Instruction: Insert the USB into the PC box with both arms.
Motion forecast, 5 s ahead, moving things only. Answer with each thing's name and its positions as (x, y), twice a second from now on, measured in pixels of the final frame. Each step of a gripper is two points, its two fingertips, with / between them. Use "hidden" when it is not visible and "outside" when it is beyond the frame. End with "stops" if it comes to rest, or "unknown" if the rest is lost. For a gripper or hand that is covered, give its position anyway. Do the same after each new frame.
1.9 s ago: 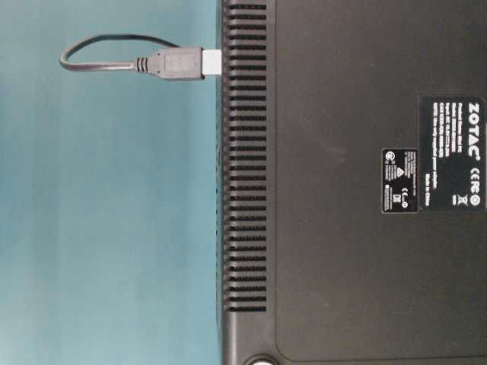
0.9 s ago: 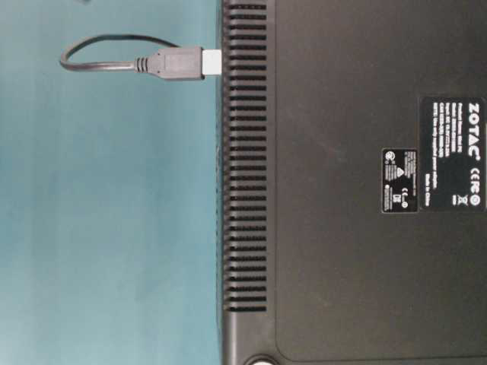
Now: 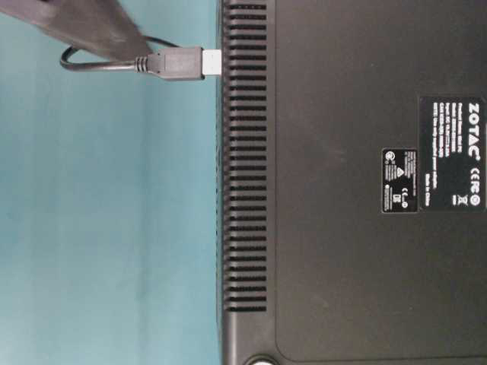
dark grey USB cable plug: (183, 64) (182, 67) (182, 70) (158, 93) (134, 141) (158, 161) (175, 163) (178, 158) (183, 154) (183, 158) (182, 161)
black robot gripper: (148, 56)/(138, 49) (160, 64)/(150, 58) (171, 69)/(163, 66) (155, 93)/(149, 91) (132, 140)/(126, 138) (156, 161)/(150, 159) (174, 161)/(168, 160) (176, 156)/(170, 154) (183, 151)/(176, 151) (181, 155)/(175, 155) (181, 158)/(175, 157)

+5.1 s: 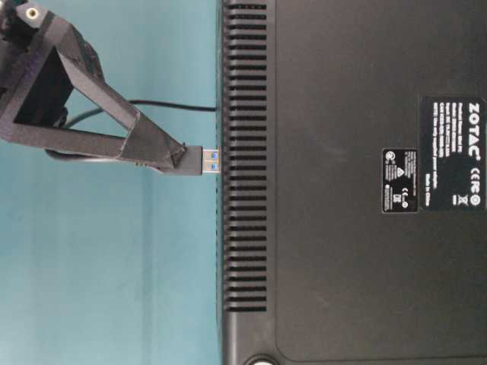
dark grey USB cable plug: (183, 160) (189, 164) (189, 164) (189, 164) (189, 164) (189, 164) (189, 164) (189, 165) (190, 164) (192, 159) (194, 160)
black robot gripper: (181, 157)/(175, 157) (188, 162)/(182, 161) (189, 162)/(183, 161) (192, 156)/(182, 156) (196, 151)/(182, 152) (179, 161)/(165, 160) (166, 165)/(159, 163) (164, 165)/(158, 163) (166, 162)/(159, 162) (171, 155)/(165, 155) (176, 156)/(170, 156)

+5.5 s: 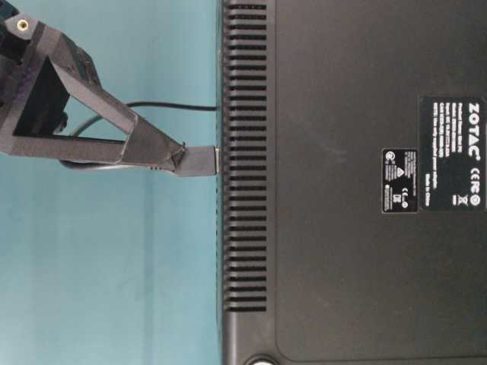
black robot gripper: (181, 158)/(175, 157) (182, 158)/(175, 158) (177, 162)/(168, 160) (166, 169)/(159, 165) (165, 168)/(159, 165) (166, 167)/(160, 164) (163, 162)/(158, 159) (157, 154)/(153, 152) (137, 140)/(131, 138) (107, 122)/(99, 119) (42, 81)/(37, 77)

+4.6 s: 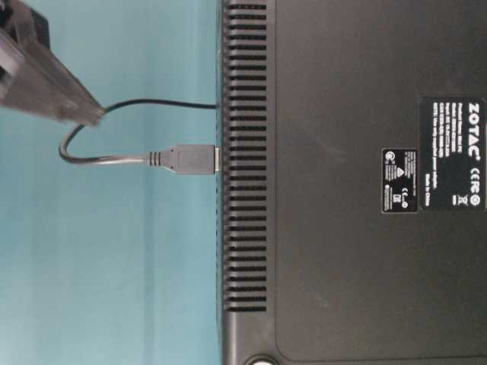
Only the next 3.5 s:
black robot gripper: (100, 118)/(93, 115) (42, 76)/(37, 72) (41, 59)/(37, 56) outside outside outside outside outside

